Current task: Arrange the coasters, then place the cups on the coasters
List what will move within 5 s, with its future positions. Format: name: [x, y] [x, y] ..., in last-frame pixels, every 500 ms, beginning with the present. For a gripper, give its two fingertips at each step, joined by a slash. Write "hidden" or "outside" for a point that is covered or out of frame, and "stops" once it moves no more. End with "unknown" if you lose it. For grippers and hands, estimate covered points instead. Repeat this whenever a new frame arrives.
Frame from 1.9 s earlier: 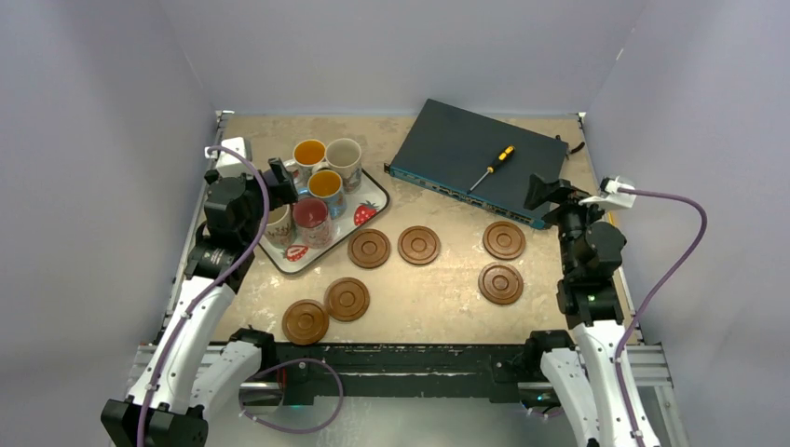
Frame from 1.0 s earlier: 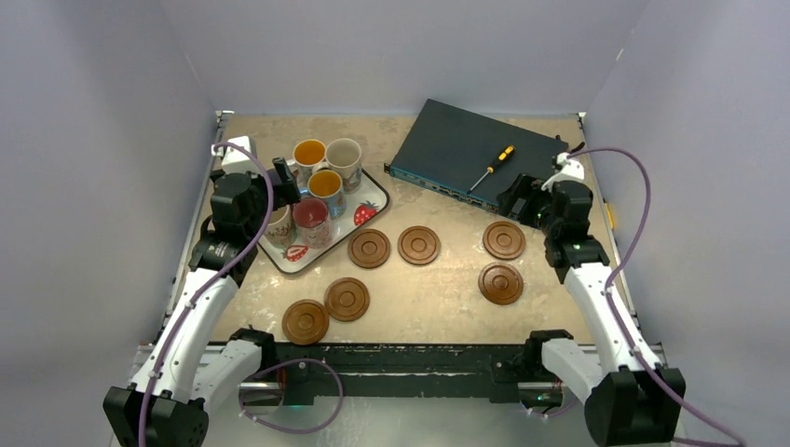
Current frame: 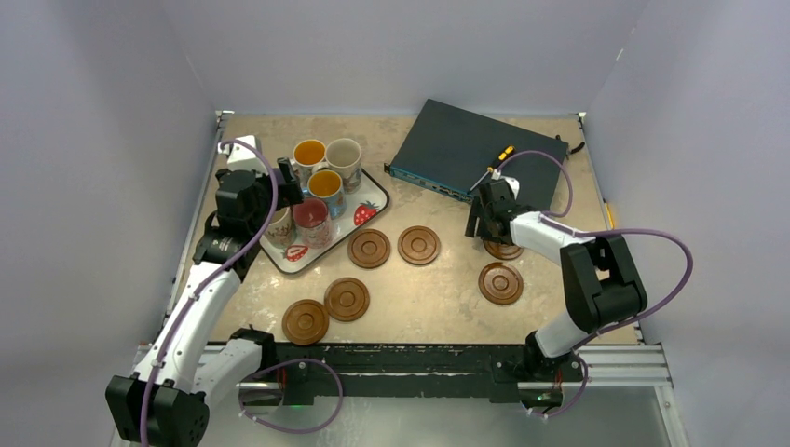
round brown wooden coaster: [504, 241] [506, 242] [519, 243] [529, 247] stops
round brown wooden coaster: [500, 283] [500, 283] [500, 283] [500, 283] [500, 283] [500, 283] [500, 283] [500, 284] [500, 284] [497, 276] [489, 252]
robot's right gripper: [472, 229]/[497, 235] [485, 231]/[505, 237] [504, 229]/[521, 236] [513, 229]/[532, 239] [511, 221]/[536, 234] [469, 238]/[496, 248] [468, 263]/[497, 275] [466, 262]/[493, 275] [465, 261]/[492, 274] [465, 255]/[490, 267] [462, 232]/[484, 243]

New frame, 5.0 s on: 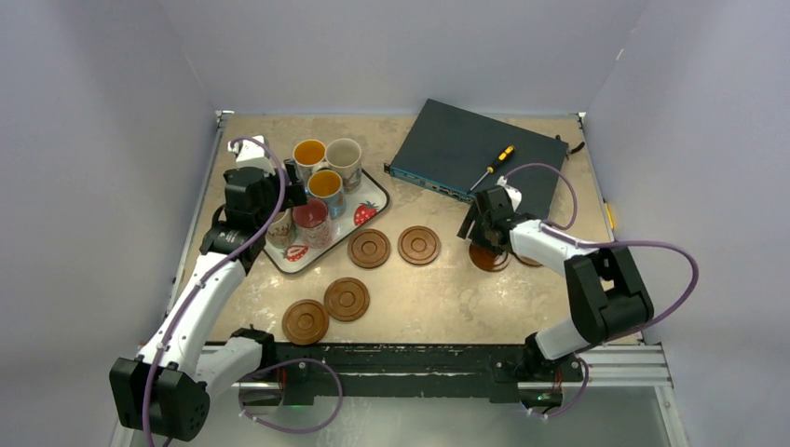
round brown wooden coaster: [489, 252] [486, 237] [487, 231] [491, 232] [494, 232] [495, 232] hidden [496, 231] stops
round brown wooden coaster: [418, 245] [418, 245] [418, 245] [418, 245] [418, 245] [418, 245] [418, 245] [418, 245] [417, 246] [422, 244] [442, 238]
robot's right gripper: [462, 232]/[484, 243] [464, 215]/[483, 225] [471, 211]/[489, 221] [476, 214]/[494, 225] [482, 217]/[501, 228] [480, 203]/[505, 212] [427, 214]/[452, 213] [390, 237]/[415, 233] [387, 239]/[413, 237] [397, 232]/[424, 235] [419, 223]/[446, 229]

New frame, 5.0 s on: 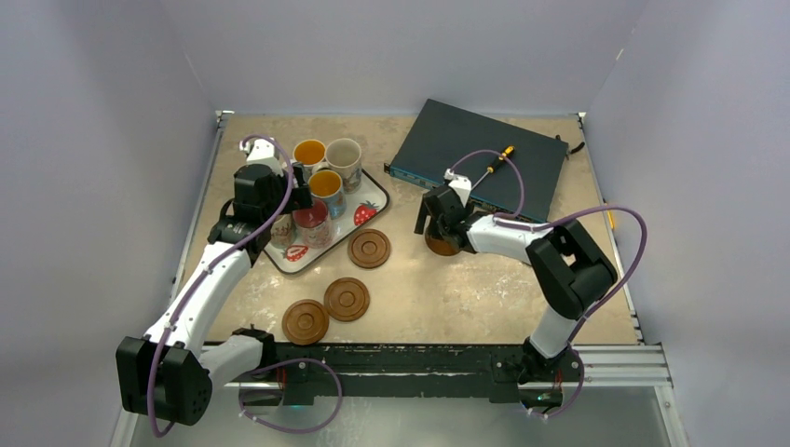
round brown wooden coaster: [443, 237] [453, 228] [455, 222] stops
round brown wooden coaster: [369, 248] [369, 248] [369, 248] [369, 248] [369, 248] [369, 248] [369, 248] [374, 244] [388, 234] [402, 223] [412, 217]
robot's right gripper: [420, 222]/[448, 228] [430, 212]/[457, 219] [432, 206]/[459, 213] [431, 203]/[458, 209] [427, 201]/[454, 205] [383, 211]/[408, 207] [348, 235]/[369, 229] [345, 244]/[366, 238] [357, 231]/[380, 228] [388, 210]/[410, 210] [392, 207]/[415, 208]

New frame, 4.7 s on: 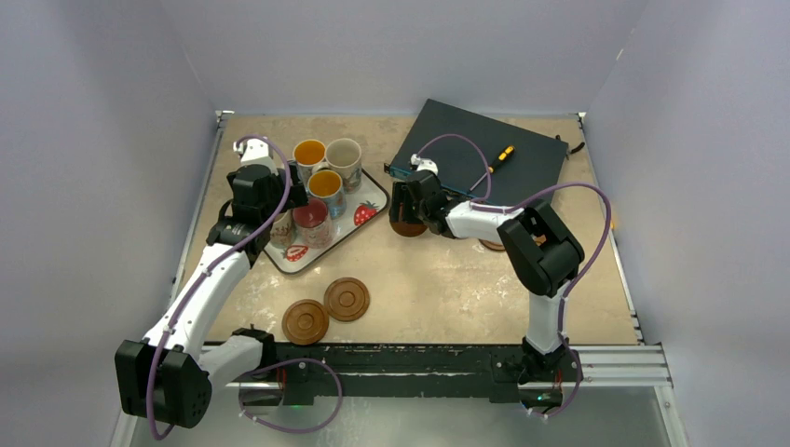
round brown wooden coaster: [347, 299] [347, 299] [347, 299] [347, 299] [347, 299] [347, 299] [347, 300] [349, 295] [364, 275] [384, 250] [388, 247]
robot's right gripper: [390, 208]/[412, 209] [397, 206]/[420, 207] [395, 208]/[420, 208] [376, 194]/[403, 187] [333, 263]/[356, 247] [322, 298]/[342, 280] [318, 311]/[337, 291] [321, 304]/[342, 288] [347, 264]/[370, 254] [362, 249]/[385, 241] [368, 246]/[392, 239]

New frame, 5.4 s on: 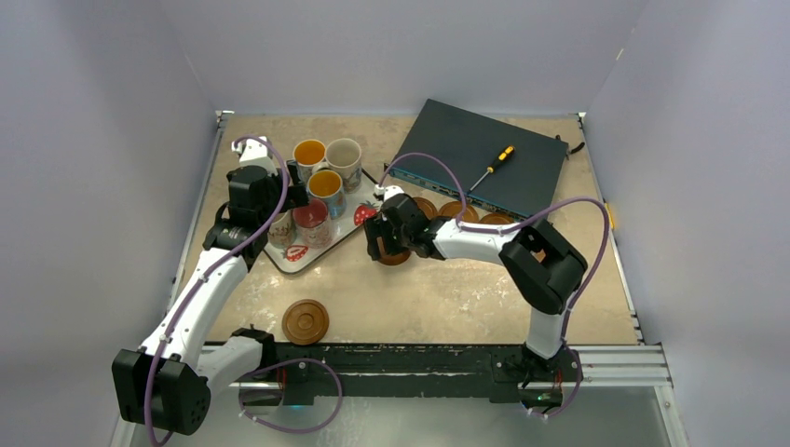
round brown wooden coaster: [305, 321] [305, 321] [305, 321] [305, 321] [321, 307] [353, 277] [359, 271] stops
robot's left gripper: [267, 190]/[303, 184] [260, 188]/[297, 180] [247, 186]/[285, 176] [245, 187]/[282, 176] [245, 187]/[283, 176] [245, 188]/[283, 176] [245, 188]/[283, 176] [245, 187]/[282, 175] [252, 185]/[290, 176] [276, 182]/[310, 177] [313, 152]/[328, 150]
robot's right gripper: [366, 247]/[391, 238] [329, 257]/[351, 239] [286, 331]/[300, 305] [283, 339]/[297, 314] [303, 315]/[322, 296] [329, 281]/[351, 266] [334, 274]/[357, 261] [323, 249]/[350, 227] [401, 190]/[436, 180] [475, 186]/[508, 191] [471, 189]/[503, 192]

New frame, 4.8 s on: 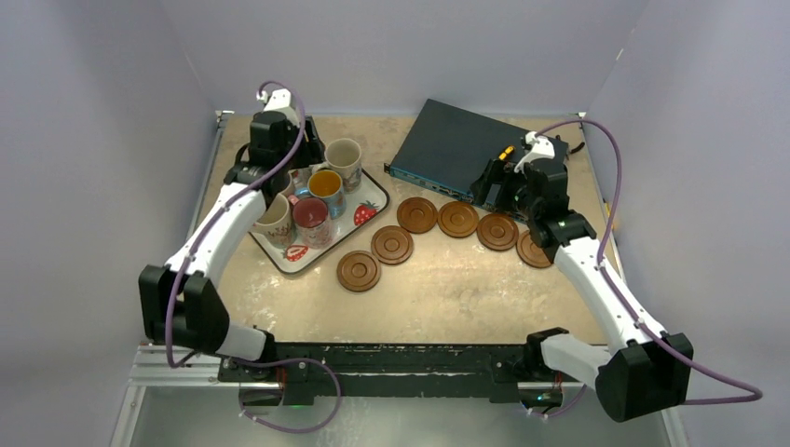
robot's left gripper: [304, 149]/[323, 147] [323, 155]/[335, 154] [327, 158]/[334, 158] [330, 159]/[334, 159] [332, 157]/[333, 157] [336, 157]/[336, 157] [337, 156]/[337, 156] [336, 156]/[337, 156] [339, 158]/[341, 158] [339, 158]/[339, 158] [337, 144]/[337, 144]
robot's right gripper: [472, 183]/[504, 187] [468, 193]/[499, 195] [467, 198]/[498, 200] [466, 199]/[496, 200] [465, 201]/[495, 203] [466, 201]/[495, 203] [465, 199]/[495, 199] [464, 192]/[494, 191] [462, 198]/[491, 196] [462, 198]/[492, 196] [468, 195]/[498, 194]

